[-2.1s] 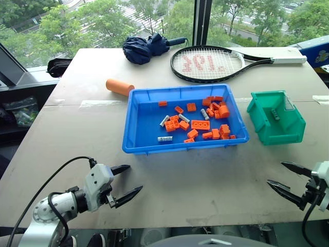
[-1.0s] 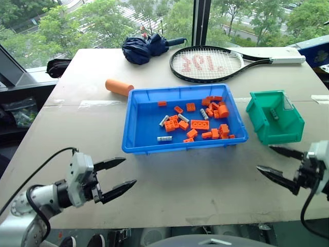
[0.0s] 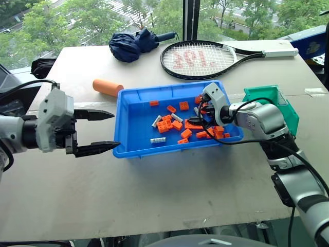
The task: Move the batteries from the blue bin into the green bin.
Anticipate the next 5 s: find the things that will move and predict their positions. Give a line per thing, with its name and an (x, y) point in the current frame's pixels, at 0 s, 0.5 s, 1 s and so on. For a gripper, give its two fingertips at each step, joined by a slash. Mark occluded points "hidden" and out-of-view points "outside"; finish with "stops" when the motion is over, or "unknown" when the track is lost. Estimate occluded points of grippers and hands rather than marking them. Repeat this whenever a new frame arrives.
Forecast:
long orange brick: (194, 125) (195, 121) (193, 118) (193, 123) (193, 123) (193, 122) (194, 122) (202, 98) hidden hidden (206, 98)
left gripper: (115, 116)/(121, 143) (110, 115)/(116, 142) (109, 114)/(115, 141) (110, 113)/(115, 140) (111, 113)/(117, 140) (112, 113)/(117, 139) (113, 111)/(118, 138) (114, 109)/(119, 136) (114, 109)/(120, 135) (114, 108)/(120, 135) (115, 107)/(121, 133)
right gripper: (199, 108)/(187, 120) (198, 110)/(192, 117) (198, 110)/(193, 115) (198, 109)/(190, 117) (196, 106)/(185, 116) (199, 114)/(189, 127) (199, 119)/(192, 129) (206, 97)/(200, 105) (204, 91)/(195, 102) (195, 105)/(181, 117) (195, 109)/(185, 120)

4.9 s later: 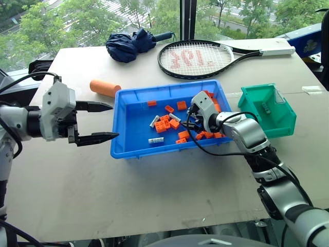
white battery: (193, 114) (202, 104) (244, 112) (262, 115) (267, 115) (266, 115) (266, 115) (266, 115) (266, 115) (266, 115) hidden
small orange brick: (174, 124) (175, 124) (174, 124) (173, 124) (175, 123) (174, 123) (175, 124) (176, 123) (179, 123) (182, 118) (193, 100)
small orange brick: (184, 135) (185, 136) (184, 136) (183, 136) (185, 136) (184, 136) (184, 136) (184, 136) (183, 135) (186, 132) (190, 129)
left gripper: (113, 108)/(119, 134) (123, 101)/(130, 127) (139, 86)/(145, 115) (130, 94)/(136, 121) (100, 111)/(109, 134) (98, 112)/(107, 135) (99, 107)/(108, 131) (101, 105)/(110, 129) (103, 104)/(111, 129) stops
right gripper: (193, 111)/(181, 123) (203, 102)/(198, 108) (248, 101)/(243, 104) (239, 101)/(231, 107) (175, 107)/(165, 123) (175, 115)/(168, 131) (174, 117)/(167, 132) (176, 120)/(172, 128) (179, 119)/(173, 129) (183, 115)/(179, 122) (194, 95)/(189, 102)

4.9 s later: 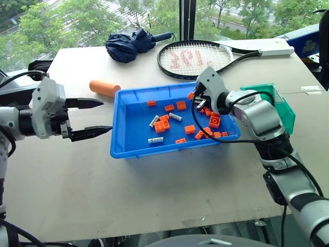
white battery: (175, 117) (175, 117) (181, 112) (207, 90) (254, 101) hidden hidden (262, 116) (264, 116) stops
white battery: (155, 140) (155, 140) (156, 140) (158, 140) (156, 140) (155, 140) (155, 140) (155, 138) (169, 122) (245, 95) (269, 109)
small orange brick: (192, 96) (193, 111) hidden (195, 112) (192, 112) (193, 112) hidden (193, 112) hidden (195, 112) (196, 112)
left gripper: (104, 103)/(113, 128) (107, 104)/(115, 129) (113, 107)/(118, 133) (124, 102)/(129, 129) (148, 91)/(152, 120) (135, 103)/(139, 128) (115, 118)/(121, 143) (106, 124)/(113, 150) (119, 111)/(125, 138) (148, 86)/(153, 116) (149, 86)/(154, 115)
right gripper: (195, 93)/(192, 99) (186, 102)/(177, 114) (183, 109)/(177, 120) (210, 89)/(206, 96) (256, 101)/(252, 105) (215, 101)/(209, 111) (172, 117)/(169, 130) (151, 131)/(151, 144) (167, 120)/(165, 126) (243, 92)/(238, 97) (264, 101)/(258, 106)

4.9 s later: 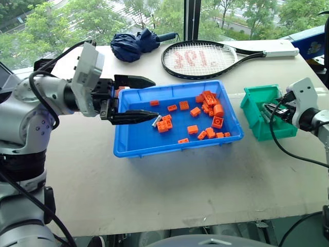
white battery: (157, 121) (158, 120) (158, 120) (158, 120) (160, 120) (173, 121) (186, 122) (193, 123) (191, 124) stops
left gripper: (156, 84)/(159, 114) (122, 96)/(133, 116) (145, 102)/(153, 121) (158, 110)/(162, 129) (162, 118)/(165, 123) (177, 109)/(180, 120) (191, 100)/(195, 117) (183, 95)/(187, 117) (149, 102)/(154, 125) (135, 113)/(141, 137) (132, 114)/(139, 139)
right gripper: (267, 104)/(264, 107) (251, 89)/(236, 104) (227, 101)/(214, 120) (228, 102)/(213, 121) (226, 103)/(212, 122) (231, 103)/(216, 121) (236, 102)/(220, 120) (227, 102)/(213, 119) (205, 105)/(193, 121) (196, 111)/(186, 127) (191, 117)/(184, 129)

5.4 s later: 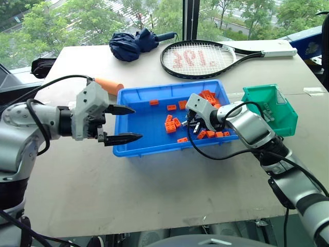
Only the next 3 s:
white battery: (188, 122) (186, 121) (185, 121) (187, 121) (203, 112) (252, 87) (270, 116)
left gripper: (135, 112)/(142, 136) (133, 109)/(140, 133) (126, 110)/(133, 134) (120, 109)/(128, 133) (131, 102)/(138, 128) (167, 88)/(171, 116) (188, 77)/(192, 105)
right gripper: (190, 119)/(186, 126) (189, 119)/(185, 127) (185, 118)/(181, 128) (186, 118)/(183, 127) (201, 109)/(197, 115) (250, 79)/(245, 83) (274, 94)/(268, 96)

